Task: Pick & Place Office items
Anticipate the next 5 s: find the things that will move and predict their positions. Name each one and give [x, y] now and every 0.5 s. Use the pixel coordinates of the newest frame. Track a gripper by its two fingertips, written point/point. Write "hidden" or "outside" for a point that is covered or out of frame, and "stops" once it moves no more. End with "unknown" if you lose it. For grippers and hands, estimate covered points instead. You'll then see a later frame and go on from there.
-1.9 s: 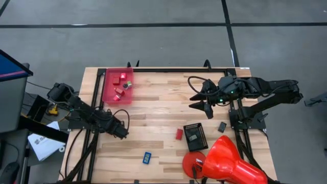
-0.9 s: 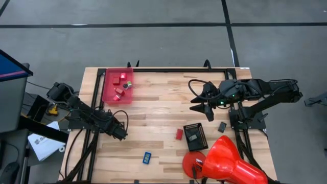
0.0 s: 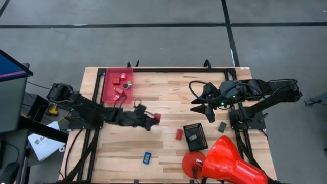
red box with white label: [157, 119] [170, 123] [181, 126] [188, 128] [190, 127] [193, 133] stops
robot's left gripper: [159, 121]/[159, 121] [168, 126]/[169, 127] [184, 129]/[184, 130] [190, 132]/[190, 133] [191, 129]/[191, 130] [193, 128]/[193, 132] [185, 117]/[186, 123] [150, 124]/[154, 129] [143, 147]/[150, 150] [147, 158]/[155, 161] [150, 160]/[158, 163]
robot's right gripper: [190, 110]/[191, 104] [198, 104]/[199, 98] [197, 102]/[198, 96] [196, 100]/[198, 94] [196, 99]/[198, 93] [196, 99]/[198, 93] [196, 99]/[198, 93] [196, 97]/[199, 92] [196, 98]/[198, 93] [197, 104]/[199, 98] [205, 105]/[205, 98]

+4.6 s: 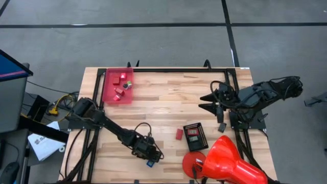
small blue box: [151, 162] [152, 162] [154, 162] [155, 162] [155, 162] [155, 162] [155, 162] [155, 162] [156, 160] [158, 157] [160, 154]
robot's left gripper: [149, 159]/[157, 162] [149, 160]/[157, 163] [154, 156]/[159, 157] [157, 154]/[160, 155] [161, 143]/[164, 150] [149, 157]/[149, 168] [147, 157]/[150, 167] [150, 162]/[153, 172] [150, 161]/[154, 169] [149, 156]/[152, 163] [151, 147]/[153, 150]
robot's right gripper: [198, 105]/[200, 99] [206, 104]/[206, 97] [208, 103]/[208, 96] [208, 102]/[208, 96] [208, 101]/[208, 95] [207, 99]/[208, 94] [207, 97]/[208, 91] [208, 96]/[210, 91] [209, 96]/[210, 90] [211, 94]/[212, 89] [212, 94]/[213, 88]

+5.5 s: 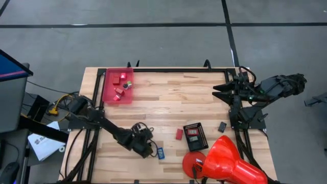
small blue box: [160, 153] [160, 153] [160, 151] [159, 143] hidden [174, 136] [190, 133] [195, 134] stops
robot's left gripper: [147, 136]/[150, 142] [155, 152]/[156, 162] [159, 146]/[162, 155] [156, 134]/[161, 142] [156, 137]/[159, 141] [176, 131]/[178, 137] [189, 128]/[190, 134] [196, 130]/[197, 136] [195, 110]/[197, 118] [147, 88]/[150, 96] [141, 100]/[143, 108]
robot's right gripper: [212, 93]/[213, 88] [212, 94]/[213, 88] [213, 94]/[214, 88] [217, 96]/[216, 90] [218, 99]/[217, 93] [219, 97]/[219, 91] [220, 95]/[220, 89] [219, 94]/[219, 89] [215, 101]/[215, 95] [201, 123]/[203, 117] [181, 143]/[182, 139]

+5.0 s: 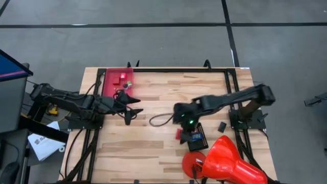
plain red box: [179, 134] hidden [179, 134] [179, 134] [180, 128] [182, 123] [182, 123] [184, 121] [186, 118] [188, 115] [188, 115]
robot's left gripper: [141, 100]/[143, 108] [140, 100]/[142, 108] [137, 95]/[140, 104] [137, 93]/[140, 101] [137, 93]/[140, 101] [137, 92]/[140, 100] [137, 92]/[140, 100] [137, 93]/[140, 100] [137, 92]/[139, 100] [137, 92]/[139, 99] [138, 95]/[139, 103]
robot's right gripper: [181, 143]/[182, 139] [171, 152]/[173, 147] [179, 151]/[180, 146] [177, 148]/[177, 142] [177, 139]/[177, 133] [176, 121]/[177, 116] [172, 133]/[174, 127] [179, 133]/[181, 127] [182, 116]/[184, 110] [175, 93]/[180, 90] [180, 106]/[188, 104]

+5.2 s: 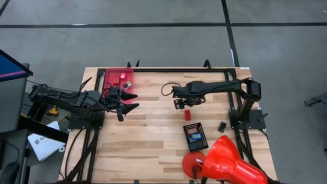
plain red box: [188, 115] [188, 115] [188, 115] [188, 115] [188, 115] hidden hidden hidden [196, 144] stops
robot's right gripper: [182, 108]/[191, 105] [184, 111]/[193, 110] [182, 111]/[191, 110] [182, 114]/[191, 112] [184, 115]/[189, 113] [172, 110]/[177, 109] [186, 135]/[191, 131] [198, 144]/[199, 138] [197, 137]/[198, 133] [205, 127]/[211, 127] [215, 126]/[224, 127]

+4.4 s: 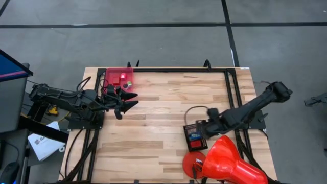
robot's left gripper: [138, 95]/[138, 101] [138, 95]/[138, 101] [138, 95]/[138, 101] [137, 92]/[136, 98] [134, 89]/[133, 95] [133, 86]/[131, 92] [134, 89]/[132, 95] stops
robot's right gripper: [202, 126]/[208, 126] [215, 127]/[224, 128] [219, 125]/[228, 127] [219, 125]/[227, 127] [215, 123]/[223, 124] [205, 116]/[212, 117] [209, 126]/[213, 121] [211, 130]/[214, 123] [210, 133]/[212, 126] [207, 126]/[209, 122] [198, 125]/[200, 123]

